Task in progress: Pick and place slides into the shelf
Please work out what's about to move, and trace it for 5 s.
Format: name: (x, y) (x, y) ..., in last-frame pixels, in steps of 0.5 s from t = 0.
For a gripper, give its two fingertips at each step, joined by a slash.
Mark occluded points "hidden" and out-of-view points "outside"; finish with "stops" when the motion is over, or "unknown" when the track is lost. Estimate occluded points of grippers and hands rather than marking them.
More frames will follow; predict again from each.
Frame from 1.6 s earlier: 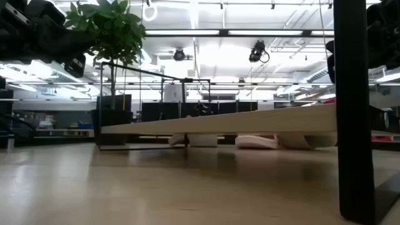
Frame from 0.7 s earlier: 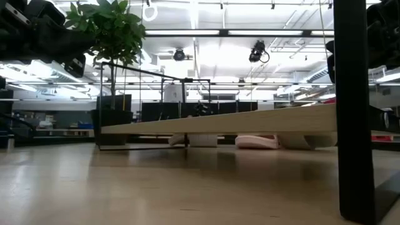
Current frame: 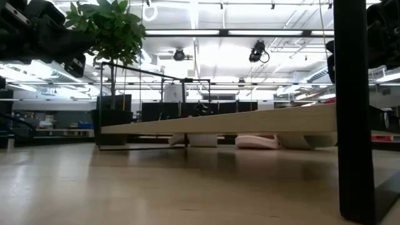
left gripper: (96, 40)/(94, 43) (96, 40)/(94, 43) (96, 40)/(94, 43) (96, 40)/(94, 43) (96, 40)/(94, 43) (97, 40)/(95, 43) (101, 35)/(99, 38) (100, 11)/(98, 15) outside outside outside
right gripper: (326, 45)/(327, 48) (326, 45)/(327, 48) (326, 45)/(327, 48) (326, 45)/(327, 48) (326, 45)/(327, 48) (326, 44)/(327, 48) (326, 40)/(327, 43) (326, 33)/(327, 36) outside outside outside

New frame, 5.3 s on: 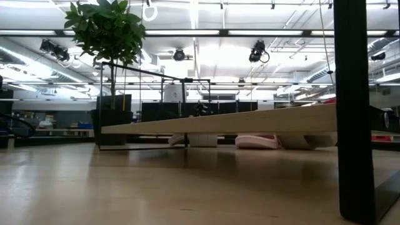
white slide sandal: (306, 134) (306, 134) (306, 134) (306, 134) (306, 134) (306, 134) (306, 134) (307, 133) (295, 87) (282, 27) (265, 10)
white slide sandal: (201, 136) (201, 136) (201, 136) (201, 136) (201, 136) (201, 136) (201, 136) (201, 136) (202, 120) (209, 122) (213, 128)
right gripper: outside (298, 13)/(301, 14) (289, 37)/(294, 39) (282, 60)/(290, 63) (282, 79)/(296, 82) (290, 96)/(309, 98) (299, 113)/(321, 115) (310, 126)/(327, 127) (323, 78)/(331, 77) (315, 21)/(321, 20) (305, 11)/(310, 11)

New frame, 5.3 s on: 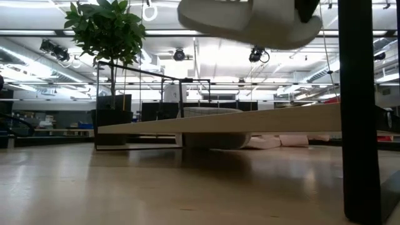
white slide sandal: (251, 18) (261, 16) (276, 23) (277, 37) (290, 32) (305, 39) (306, 42) (309, 43) (305, 53) (298, 69) (293, 79)
right gripper: (302, 21)/(307, 22) (312, 17)/(317, 16) (321, 25)/(328, 23) (330, 50)/(337, 47) (337, 50)/(344, 47) (344, 54)/(351, 51) (352, 66)/(358, 63) (356, 66)/(363, 64) (356, 69)/(363, 66) (353, 75)/(361, 72) (340, 82)/(361, 77)

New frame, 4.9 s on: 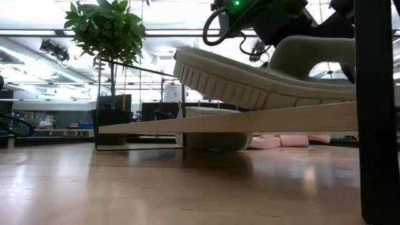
white slide sandal: (294, 77) (291, 86) stops
right gripper: (352, 82)/(362, 75) (294, 84)/(353, 84) (284, 81)/(325, 75) (297, 83)/(325, 78) (302, 69)/(323, 71) (293, 69)/(312, 74) (290, 74)/(308, 77) (281, 70)/(297, 71) (261, 71)/(275, 69) (241, 85)/(256, 86) (224, 100)/(240, 103)

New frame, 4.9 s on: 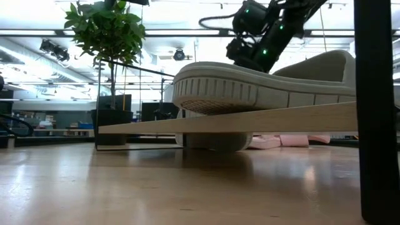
white slide sandal: (214, 129) (214, 129) (214, 129) (219, 128) (226, 100) (239, 61) (246, 49) (252, 38) (252, 24) (250, 23) (249, 19)
pink slide sandal: (252, 140) (252, 140) (252, 140) (252, 140) (256, 133) (252, 140) stops
left gripper: outside outside outside outside outside outside outside outside (204, 2)/(202, 6) (205, 6)/(202, 10) (216, 9)/(211, 13)
right gripper: (225, 97)/(241, 100) (221, 112)/(236, 113) (221, 121)/(234, 123) (227, 122)/(233, 123) (230, 97)/(236, 98) (248, 61)/(254, 63) (255, 49)/(261, 51) (262, 38)/(269, 39) (264, 25)/(270, 26) (262, 24)/(269, 25) (262, 21)/(269, 22)

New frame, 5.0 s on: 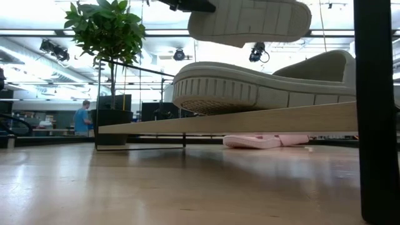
white slide sandal: (249, 19) (243, 11) (237, 3) hidden hidden hidden hidden hidden hidden hidden hidden
left gripper: (216, 9)/(211, 13) (216, 5)/(211, 7) (216, 1)/(211, 2) outside outside outside outside outside outside outside outside

